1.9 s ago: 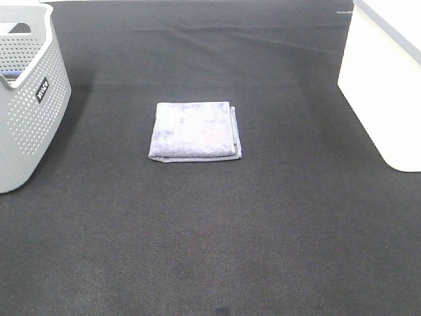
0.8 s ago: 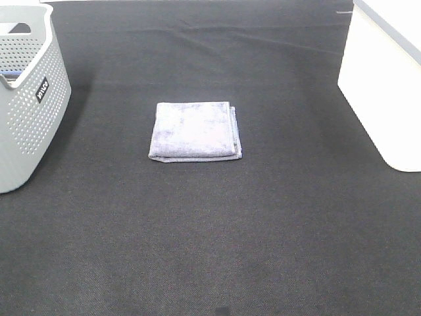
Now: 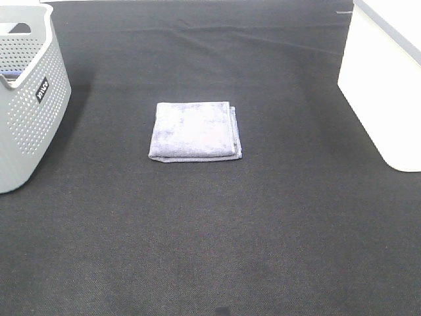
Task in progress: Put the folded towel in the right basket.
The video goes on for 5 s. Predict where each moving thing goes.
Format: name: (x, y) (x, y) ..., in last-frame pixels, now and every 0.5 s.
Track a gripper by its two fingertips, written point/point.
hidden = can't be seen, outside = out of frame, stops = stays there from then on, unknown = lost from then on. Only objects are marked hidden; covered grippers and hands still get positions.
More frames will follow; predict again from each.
black robot gripper: outside outside outside outside outside outside outside outside outside (226, 112)/(258, 123) (221, 126)/(248, 135)

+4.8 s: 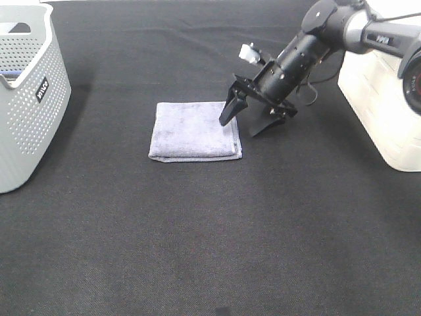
folded lavender towel: (195, 132) (195, 131) (195, 130) (233, 63) (310, 25) (397, 23) hidden hidden hidden hidden hidden
black robot gripper: (222, 124)/(253, 135) (220, 128)/(241, 134) (219, 132)/(229, 133) outside outside outside outside outside outside outside outside

